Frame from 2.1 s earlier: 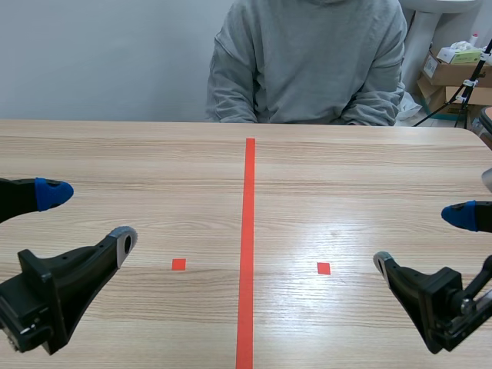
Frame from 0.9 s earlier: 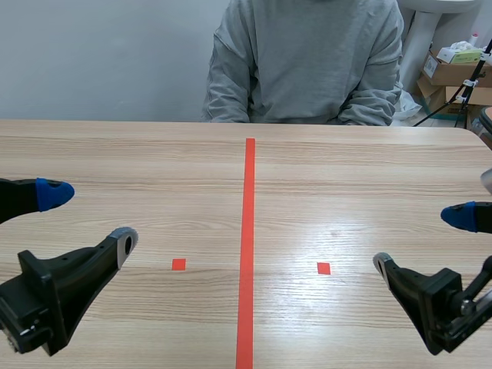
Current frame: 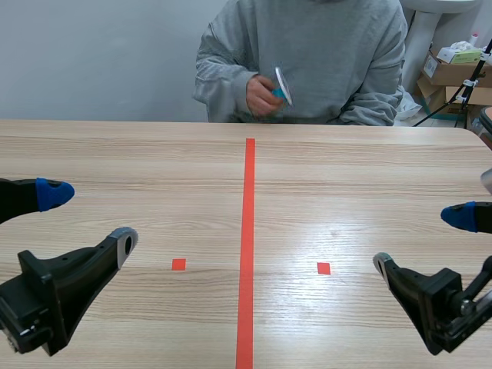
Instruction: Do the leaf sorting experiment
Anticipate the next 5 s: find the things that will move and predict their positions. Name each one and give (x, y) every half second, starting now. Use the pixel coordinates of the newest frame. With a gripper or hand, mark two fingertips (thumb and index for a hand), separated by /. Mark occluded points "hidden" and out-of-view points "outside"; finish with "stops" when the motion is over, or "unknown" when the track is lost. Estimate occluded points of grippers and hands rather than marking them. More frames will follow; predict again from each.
white card with three-lobed green leaf: (282, 87) (262, 157) (245, 213) (246, 213) stops
hand on the left: (276, 88)/(283, 102) (260, 153)/(250, 171) (247, 204)/(225, 225) (247, 204)/(228, 221) outside outside outside outside outside outside outside
robot's right gripper: (380, 260)/(442, 218) (380, 260)/(442, 218) (381, 262)/(442, 220) (381, 262)/(442, 220) (382, 267)/(443, 225) (386, 276)/(446, 230) (387, 242)/(438, 193) (340, 210)/(372, 172) (254, 225)/(276, 184) (226, 251)/(241, 208) (238, 235)/(242, 222)

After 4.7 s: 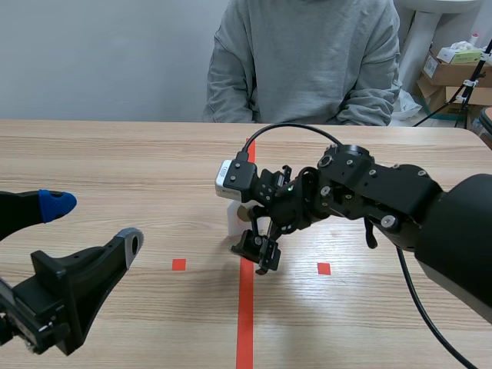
white card with three-lobed green leaf: (246, 213) (249, 218) (302, 196) (395, 172) (488, 219) (489, 246) (488, 251) (487, 251) (487, 251) hidden (487, 251)
large laminated compound leaf on yellow base: hidden hidden hidden hidden hidden hidden hidden hidden hidden (267, 87) (254, 107)
hand on the left: outside outside outside outside outside outside outside outside outside (274, 105)/(281, 117) (262, 138)/(249, 150)
robot's left gripper: (79, 203)/(136, 230) (79, 203)/(136, 230) (79, 203)/(136, 230) (79, 203)/(136, 230) (79, 203)/(136, 230) (79, 201)/(137, 228) (80, 205)/(137, 233) (81, 207)/(137, 234) (73, 204)/(130, 231) (66, 200)/(123, 227) (66, 200)/(123, 228)
robot's right gripper: (232, 246)/(244, 212) (246, 229)/(248, 224) (276, 192)/(278, 189) (383, 174)/(387, 173) outside outside (468, 246)/outside (486, 231)/outside (481, 236)/outside (430, 225)/(479, 184) (378, 265)/(420, 220)

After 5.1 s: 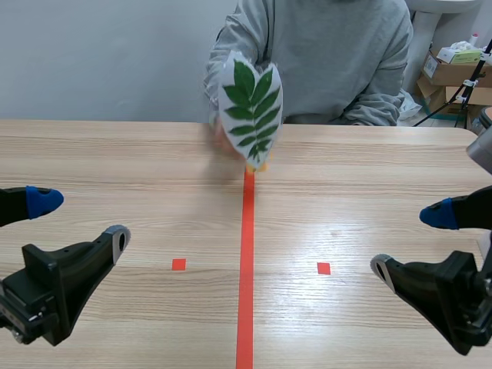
large laminated compound leaf on yellow base: (251, 111) (243, 160) (241, 169) (241, 169) (241, 169) (241, 169) (241, 169) (241, 169) (241, 169) (242, 170) (245, 173)
hand on the left: (259, 146)/(241, 158) (264, 195)/(234, 202) (275, 193)/(231, 195) outside outside outside outside outside outside outside outside
robot's left gripper: (66, 200)/(123, 228) (66, 201)/(123, 229) (66, 201)/(123, 229) (66, 201)/(123, 229) (66, 201)/(123, 229) (68, 194)/(125, 221) (101, 177)/(143, 203) (172, 164)/(200, 193) (232, 179)/(258, 210) (231, 180)/(257, 214) (237, 189)/(249, 205)
robot's right gripper: (378, 264)/(420, 219) (375, 259)/(416, 216) (373, 256)/(414, 214) (373, 256)/(414, 214) (373, 256)/(414, 214) (373, 256)/(414, 214) (373, 256)/(414, 215) stops

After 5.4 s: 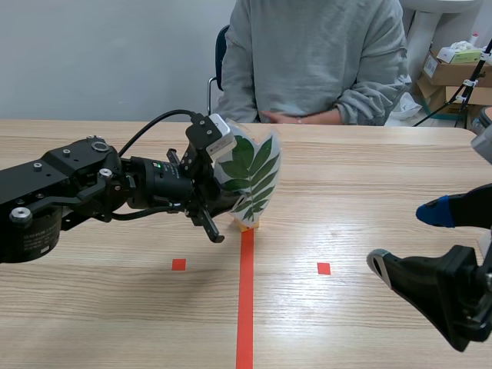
large laminated compound leaf on yellow base: (247, 175) (173, 137) (95, 118) (41, 132) (20, 145) stops
hand on the right: (261, 112)/(255, 125) (228, 114)/(223, 124) (208, 115)/(204, 123) outside outside outside outside outside outside outside outside
robot's left gripper: (243, 196)/(243, 196) (232, 173)/(232, 173) (102, 136)/(102, 136) (44, 150)/(44, 150) (29, 161)/(29, 161) (10, 159)/(48, 162) outside/(32, 152) outside/(62, 162) (32, 181)/(96, 223) (40, 213)/(100, 256) (38, 214)/(101, 253)

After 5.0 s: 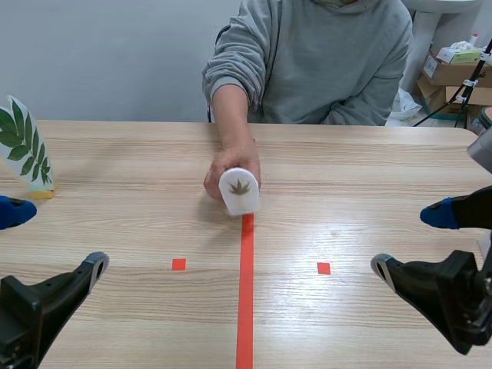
white card with brown maple leaf: (240, 191) (243, 206) (245, 218) (245, 218) (245, 218) (245, 218) (245, 218) (245, 218) (244, 219) (244, 221) (262, 201)
hand on the left: (256, 194)/(227, 206) (264, 193)/(225, 198) (280, 178)/(243, 179) (315, 107)/(317, 114) (273, 95)/(278, 106) outside outside outside outside outside outside
robot's right gripper: (378, 264)/(420, 219) (378, 264)/(420, 219) (378, 264)/(420, 219) (379, 265)/(420, 220) (379, 265)/(420, 220) (391, 262)/(432, 215) (346, 226)/(371, 193) (250, 232)/(269, 195) (233, 240)/(250, 208) (235, 227)/(242, 213) (239, 219)/(241, 216)

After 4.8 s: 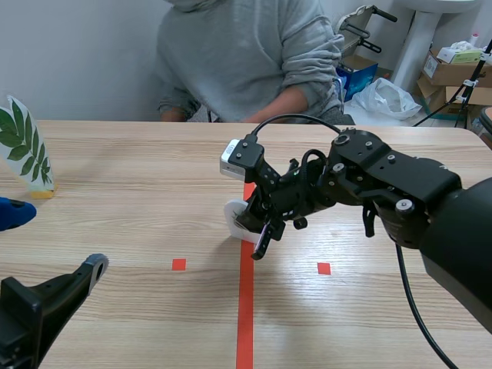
white card with brown maple leaf: (244, 221) (291, 171) (420, 198) (436, 215) (452, 232) (467, 250) stops
white card with small leafy sprig: hidden hidden hidden hidden hidden hidden hidden hidden (258, 130) (254, 163) (248, 215)
hand on the left: outside outside outside outside outside outside outside outside (254, 128)/(245, 140) (265, 167)/(226, 178) (279, 212)/(201, 218)
robot's left gripper: (38, 215)/(101, 255) (38, 215)/(101, 255) (38, 215)/(101, 255) (38, 215)/(101, 255) (39, 216)/(101, 255) (39, 216)/(101, 255) (39, 214)/(101, 253) (46, 192)/(106, 234) (49, 201)/(107, 244) stops
robot's right gripper: (237, 221)/(239, 217) (277, 174)/(279, 172) (408, 188)/(411, 188) (483, 207)/(487, 207) (464, 237)/(469, 237) (438, 243)/outside (444, 228)/outside (426, 295)/(487, 252) (400, 316)/(456, 239) (405, 327)/(454, 244) (405, 327)/(454, 244)

